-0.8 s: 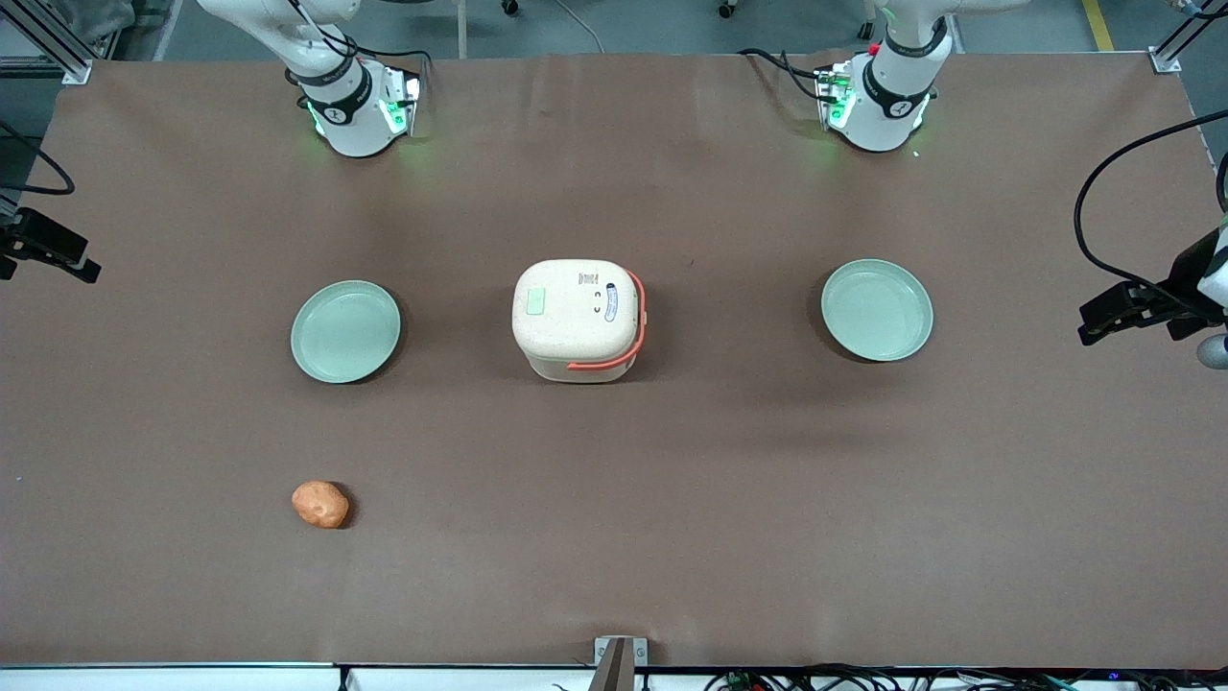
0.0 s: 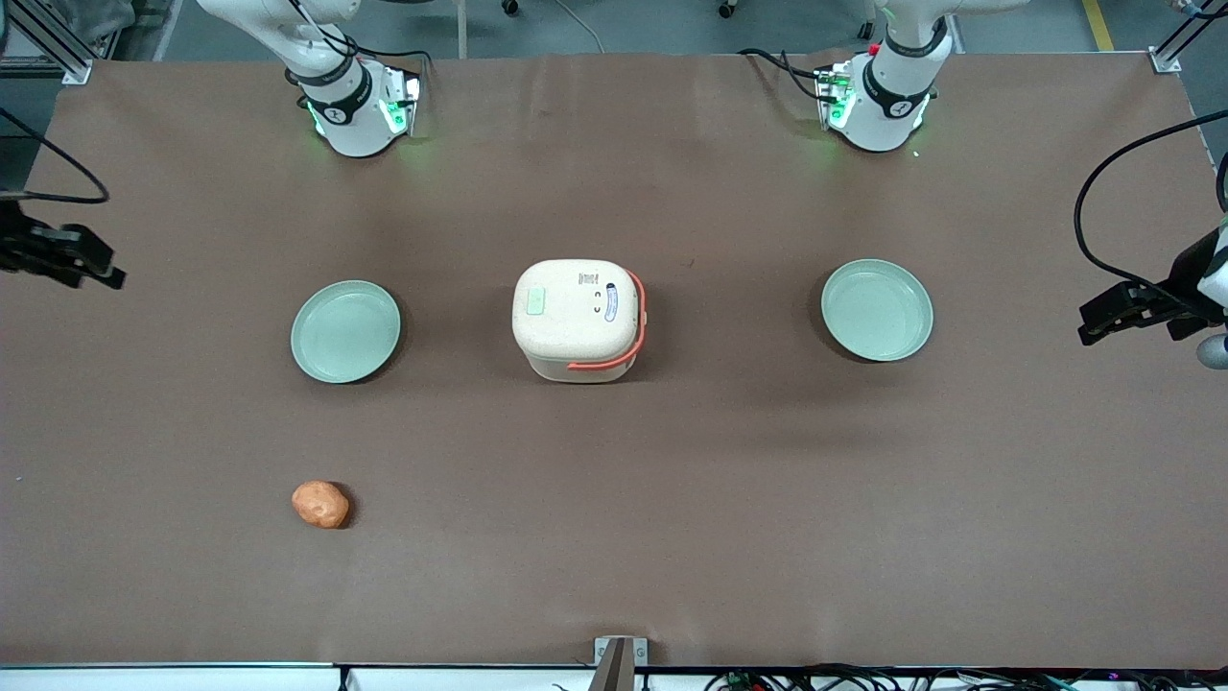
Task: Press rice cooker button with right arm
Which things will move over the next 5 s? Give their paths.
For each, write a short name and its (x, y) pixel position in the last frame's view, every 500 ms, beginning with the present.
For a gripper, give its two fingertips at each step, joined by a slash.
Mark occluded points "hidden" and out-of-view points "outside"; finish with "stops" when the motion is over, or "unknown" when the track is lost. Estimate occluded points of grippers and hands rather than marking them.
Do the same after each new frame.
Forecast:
white rice cooker lid: (576, 309) (576, 309) (576, 309) (576, 309) (576, 309) (576, 309) (576, 309) (576, 309) (577, 302) (605, 289) (626, 282)
gripper: (79, 281)/(121, 281) (272, 295)/(275, 295) (424, 301)/(427, 300) (501, 306)/(503, 306) (522, 301)/(524, 301) (529, 300)/(532, 299) (532, 299)/(534, 298) (534, 300)/(537, 300) (529, 294)/(532, 294) (451, 268)/(458, 268) (298, 284)/(308, 286)

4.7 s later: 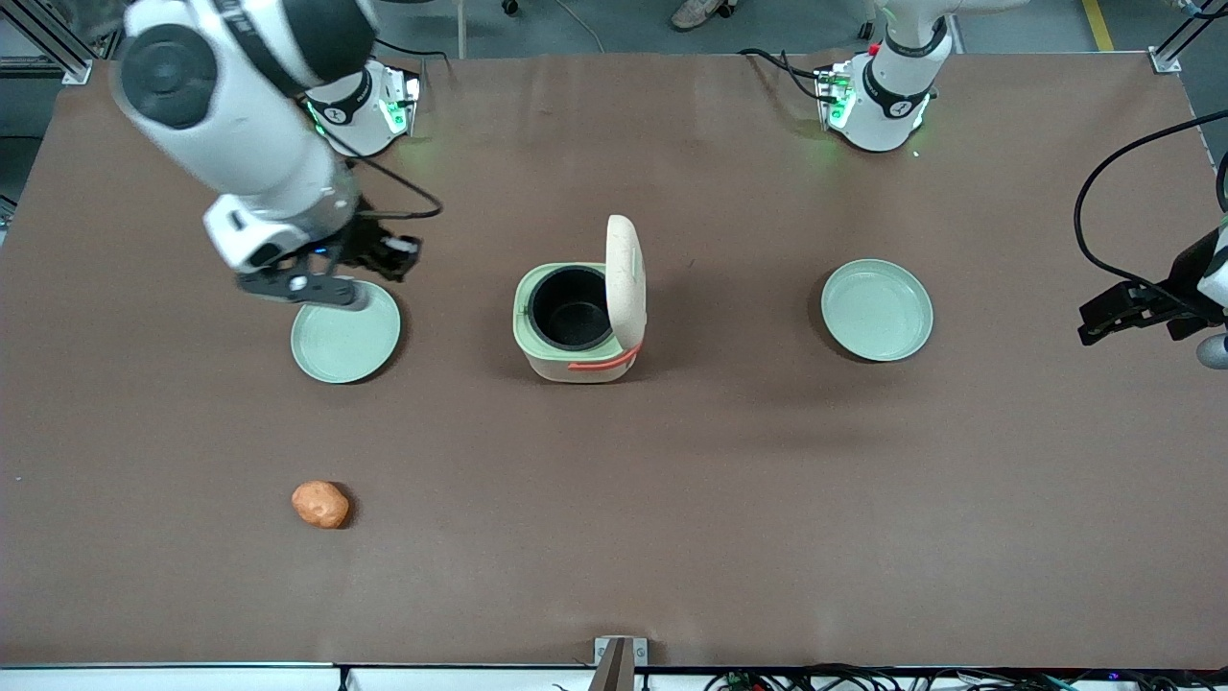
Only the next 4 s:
gripper: (393, 274)/(402, 275) (215, 281)/(230, 284) (114, 259)/(177, 274) (42, 247)/(118, 257) (26, 252)/(103, 260) outside/(78, 264) (10, 269)/(89, 276) stops

